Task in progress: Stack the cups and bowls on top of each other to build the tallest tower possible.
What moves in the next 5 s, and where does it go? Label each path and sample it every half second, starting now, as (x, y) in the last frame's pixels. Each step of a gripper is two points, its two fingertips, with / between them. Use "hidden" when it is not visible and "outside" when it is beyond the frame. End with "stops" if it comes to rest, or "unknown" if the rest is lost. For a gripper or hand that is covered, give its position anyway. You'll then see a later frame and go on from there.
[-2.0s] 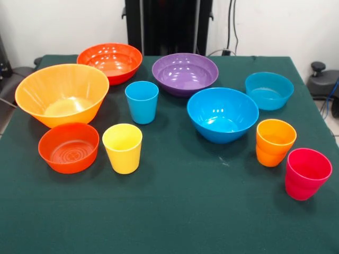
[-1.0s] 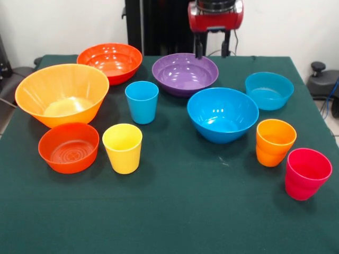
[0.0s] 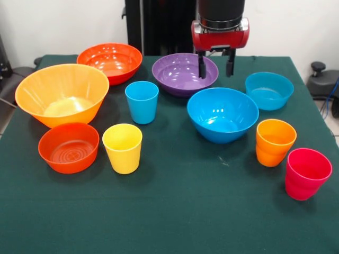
gripper: (229, 76)/(209, 77) (229, 76)/(209, 77) (230, 77)/(210, 79) (230, 79)/(209, 80) (230, 80)/(209, 81) (230, 82)/(209, 83) (230, 86)/(209, 88) (230, 87)/(209, 88) (230, 87)/(209, 88) (228, 87)/(207, 89) (224, 87)/(203, 88)

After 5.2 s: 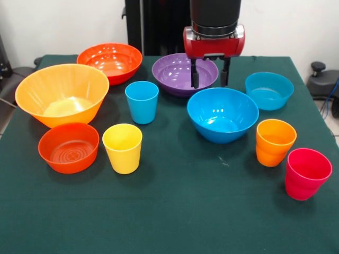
gripper: (223, 87)/(202, 87) (211, 86)/(190, 86) (186, 78)/(164, 78) (175, 74)/(153, 74) (165, 74)/(145, 73) (158, 74)/(138, 73) (158, 74)/(138, 73) (159, 74)/(139, 73) (164, 84)/(144, 83) (165, 94)/(146, 93) (159, 96)/(139, 95)

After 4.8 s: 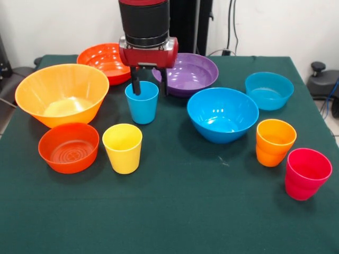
gripper: (164, 96)/(144, 95) (153, 96)/(133, 94) (147, 96)/(127, 95) (146, 105)/(126, 104) (150, 113)/(130, 112) (155, 115)/(135, 114) (153, 117)/(133, 116) (149, 120)/(128, 119) (147, 124)/(126, 122) (154, 129)/(134, 128) (156, 135)/(137, 135)

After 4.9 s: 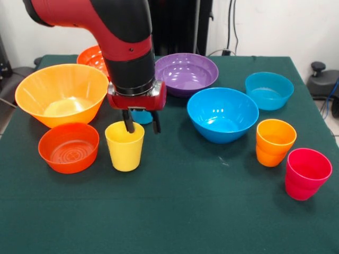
yellow cup: (125, 146) (127, 143) (126, 143) (123, 147) (123, 147) (123, 147) (123, 146) (120, 145) (120, 144) (115, 132) (106, 126)
gripper: (156, 135)/(137, 134) (156, 138)/(137, 137) (155, 140)/(136, 139) (153, 143)/(134, 142) (149, 145)/(129, 144) (149, 145)/(129, 145) (146, 145)/(133, 145) (138, 144)/(138, 144) (139, 143)/(139, 143) (135, 131)/(135, 131) (128, 125)/(128, 125)

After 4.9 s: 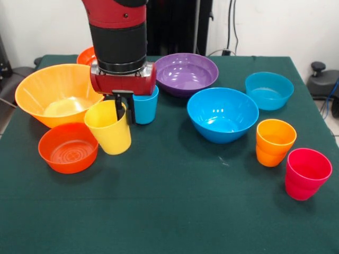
yellow cup: (109, 126) (97, 125) (83, 116) (68, 110) (68, 114) (68, 120) (71, 126) (75, 130) (78, 131) (77, 131) (80, 130)
gripper: (129, 125)/(129, 125) (117, 123)/(117, 123) (102, 115)/(102, 115) (90, 110)/(90, 110) (90, 114)/(90, 114) (90, 121)/(90, 121) (92, 127)/(92, 127) (96, 131)/(96, 131) (98, 131)/(98, 131) (97, 131)/(97, 131) (100, 129)/(100, 129)

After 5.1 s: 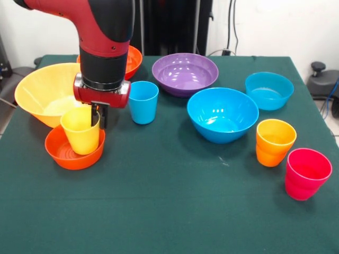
yellow cup: (81, 130) (92, 127) (103, 128) (115, 130) (123, 136) (121, 142) (119, 146) (119, 147) (128, 140) (141, 133) (140, 128)
small red-orange bowl: (75, 145) (86, 142) (96, 140) (105, 141) (116, 143) (123, 143) (123, 144) (123, 144) (131, 144) (134, 143) (135, 143)
gripper: (101, 129)/(101, 129) (110, 126)/(110, 126) (122, 126)/(122, 126) (134, 130)/(134, 130) (143, 140)/(143, 140) (141, 153)/(141, 153) (139, 159)/(139, 159) (139, 159)/(139, 159) (146, 151)/(146, 151) (160, 139)/(160, 139) (157, 133)/(157, 133)

